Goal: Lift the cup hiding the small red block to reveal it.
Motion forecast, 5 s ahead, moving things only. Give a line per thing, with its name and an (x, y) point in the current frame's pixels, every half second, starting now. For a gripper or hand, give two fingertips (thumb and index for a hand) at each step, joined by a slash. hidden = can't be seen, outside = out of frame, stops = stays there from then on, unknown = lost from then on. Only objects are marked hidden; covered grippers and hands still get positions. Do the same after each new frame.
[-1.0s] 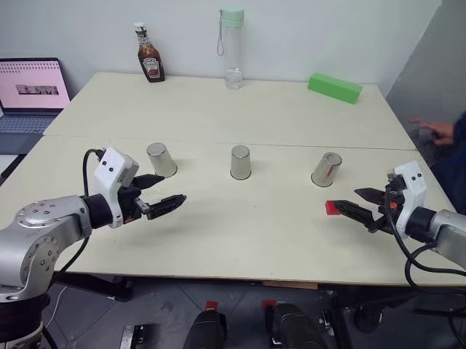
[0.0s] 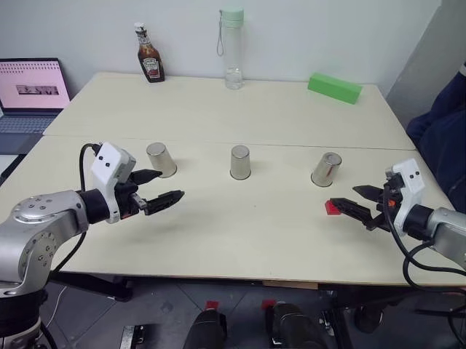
steel cup: (326, 169) (326, 169) (330, 172) (336, 202) (328, 172) (310, 150) (249, 163) stops
steel cup: (240, 162) (240, 162) (240, 162) (240, 162) (240, 162) (266, 171) (321, 164) (328, 169) (332, 172) stops
left gripper: (163, 173)/(184, 193) (163, 174)/(184, 193) (163, 174)/(184, 193) (167, 175)/(188, 195) (169, 172)/(189, 193) (168, 172)/(189, 193) (167, 175)/(188, 195) (164, 176)/(185, 196) (204, 161)/(224, 182) (222, 159)/(240, 174) (240, 156)/(256, 167)
right gripper: (352, 188)/(330, 199) (353, 188)/(330, 199) (353, 186)/(330, 198) (354, 186)/(331, 198) (354, 185)/(331, 196) (355, 182)/(331, 193) (355, 182)/(332, 193) (351, 184)/(328, 196) (331, 182)/(310, 202) (333, 181)/(311, 200) (336, 180)/(311, 198)
human hand on the left: outside (421, 151)/(416, 143) (359, 173)/(336, 169) (354, 205)/(321, 208) (339, 180)/(312, 179) (320, 153)/(299, 144) (258, 178)/(237, 170) (256, 180)/(230, 161) (358, 137)/(338, 132) outside outside
human hand on the right: outside outside outside outside (341, 115)/(317, 109) (268, 157)/(254, 165) (325, 155)/(308, 169) (333, 167)/(316, 178) (426, 254)/(413, 260) outside outside

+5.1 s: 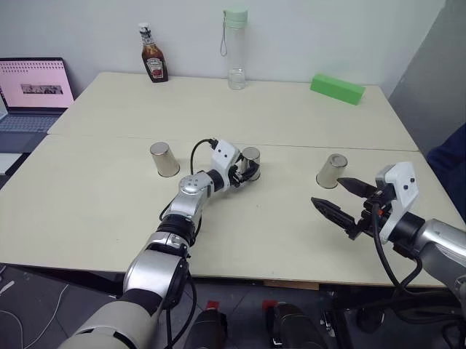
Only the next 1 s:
steel cup: (250, 164) (232, 135) (226, 172)
left gripper: (243, 156)/(259, 165) (222, 126)/(240, 136) (216, 161)/(235, 171)
right gripper: (336, 180)/(311, 198) (335, 182)/(309, 200) (327, 182)/(304, 201)

